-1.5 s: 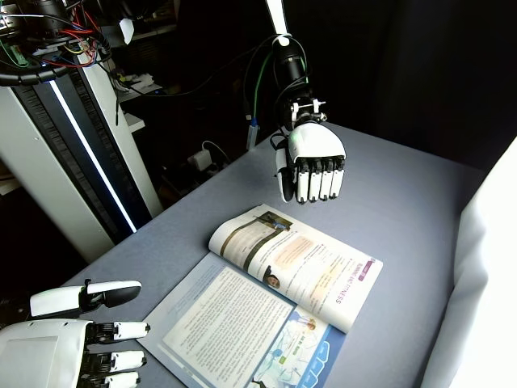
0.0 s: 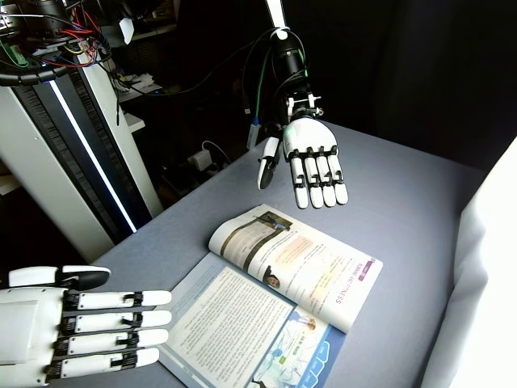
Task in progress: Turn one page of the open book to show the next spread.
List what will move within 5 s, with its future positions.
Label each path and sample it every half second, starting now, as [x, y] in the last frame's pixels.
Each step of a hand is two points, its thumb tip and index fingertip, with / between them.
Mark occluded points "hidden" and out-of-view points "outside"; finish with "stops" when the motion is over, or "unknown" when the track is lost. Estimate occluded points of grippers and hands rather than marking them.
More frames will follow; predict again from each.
book page: [245, 333] [245, 333] [245, 333] [245, 333] [245, 333] [245, 333] [245, 333] [246, 332] [249, 331] [261, 326] [272, 318]
left robot hand: [108, 274]/[169, 297] [95, 279]/[155, 310] [95, 281]/[155, 311] [106, 282]/[166, 310] [104, 290]/[166, 317] [103, 290]/[165, 316] [98, 289]/[158, 317] [106, 288]/[163, 315] [114, 286]/[172, 311] [133, 278]/[192, 298] [155, 270]/[214, 287]
right robot hand: [262, 188]/[303, 207] [258, 190]/[296, 214] [259, 191]/[296, 217] [263, 193]/[299, 217] [267, 194]/[303, 217] [267, 194]/[306, 217] [266, 193]/[306, 217] [266, 193]/[306, 217] [267, 194]/[306, 217] [268, 193]/[308, 215] [273, 187]/[316, 205]

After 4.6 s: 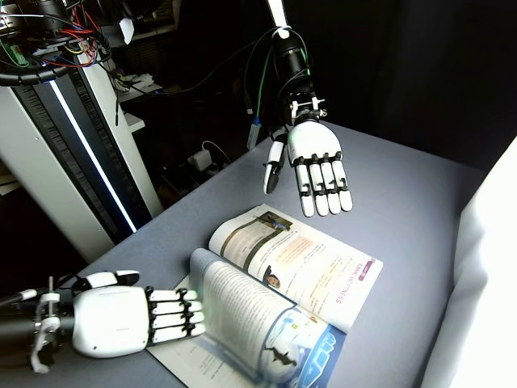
book page: [263, 325] [275, 317] [283, 305] [292, 293] [301, 282] [308, 273] [303, 269] [298, 266] stops
left robot hand: [137, 276]/[196, 295] [159, 268]/[218, 285] [176, 250]/[234, 263] [189, 230]/[246, 237] [201, 210]/[256, 210] [209, 192]/[263, 186] [200, 184]/[255, 173] [190, 176]/[248, 161] [183, 202]/[246, 196] [173, 248]/[240, 262] [163, 268]/[226, 292]
right robot hand: [268, 192]/[309, 215] [274, 185]/[318, 203] [277, 184]/[323, 199] [281, 181]/[330, 195] [286, 178]/[337, 190] [290, 176]/[343, 187] [290, 176]/[344, 186] [289, 176]/[344, 185] [286, 175]/[338, 184] [279, 174]/[327, 185] [274, 173]/[321, 185]

